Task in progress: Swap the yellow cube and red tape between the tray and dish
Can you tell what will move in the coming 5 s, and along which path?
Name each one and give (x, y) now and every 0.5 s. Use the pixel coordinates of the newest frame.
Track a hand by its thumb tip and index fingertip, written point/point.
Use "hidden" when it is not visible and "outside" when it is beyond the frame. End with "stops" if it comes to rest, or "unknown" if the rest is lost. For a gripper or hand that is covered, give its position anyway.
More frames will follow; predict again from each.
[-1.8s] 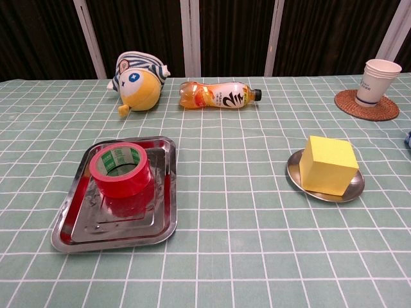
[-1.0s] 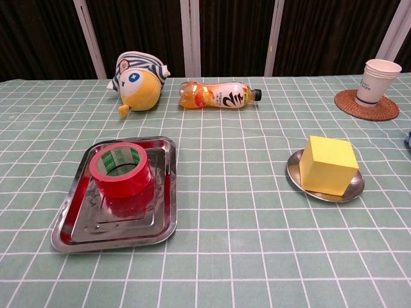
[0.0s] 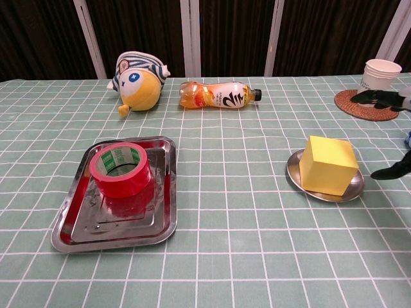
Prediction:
yellow cube: (328, 165) (328, 165) (328, 165) (300, 144) (263, 132) (219, 135) (213, 139) stops
left robot hand: outside outside outside outside outside outside outside outside (54, 170)/(95, 108) (86, 182)/(123, 123) (110, 195)/(145, 138)
right robot hand: (371, 176)/(351, 100) (328, 180)/(313, 112) (322, 178)/(310, 130) (294, 155)/(284, 111) (256, 141)/(248, 102) (211, 145)/(204, 108) (219, 161)/(198, 103) (352, 130)/(330, 49) outside outside outside

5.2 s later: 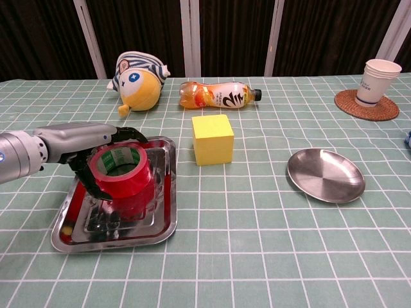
yellow cube: (213, 139) (213, 139) (213, 139) (213, 139) (213, 139) (213, 139) (213, 139) (213, 139) (213, 139) (214, 139) (213, 130)
red tape roll: (120, 169) (121, 170) (142, 166) (203, 174) (239, 197) (253, 208) stops
left robot hand: (111, 198)/(147, 141) (111, 192)/(142, 144) (132, 190)/(165, 138) (191, 201)/(226, 140) (226, 220)/(261, 159) (240, 203)/(273, 139) (234, 158)/(258, 96) (221, 147)/(239, 90) (208, 157)/(226, 104) (210, 162)/(227, 112) (210, 153)/(227, 105)

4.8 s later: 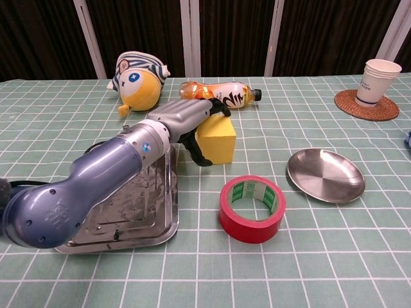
yellow cube: (215, 139) (210, 117) (175, 116) (123, 146) (123, 161) (131, 160) stops
left robot hand: (211, 164)/(229, 116) (208, 136)/(225, 90) (173, 132)/(191, 88) (120, 163)/(142, 119) (111, 181)/(135, 129) (84, 182)/(119, 109) outside outside outside outside outside
right robot hand: outside outside outside outside outside outside outside (322, 208)/(277, 124) (287, 223)/(245, 146) (267, 231)/(229, 156) (258, 234)/(226, 172)

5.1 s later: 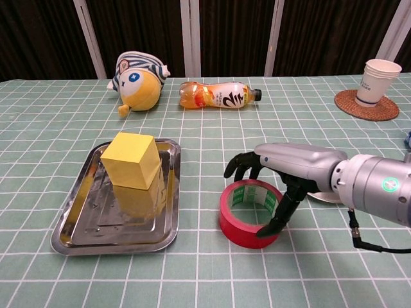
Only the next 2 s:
red tape roll: (252, 214) (268, 190) (319, 161) (328, 168) (332, 171)
right robot hand: (257, 235)/(225, 176) (272, 210)/(247, 160) (324, 175)/(300, 133) (337, 180)/(307, 124) (376, 163)/(348, 92)

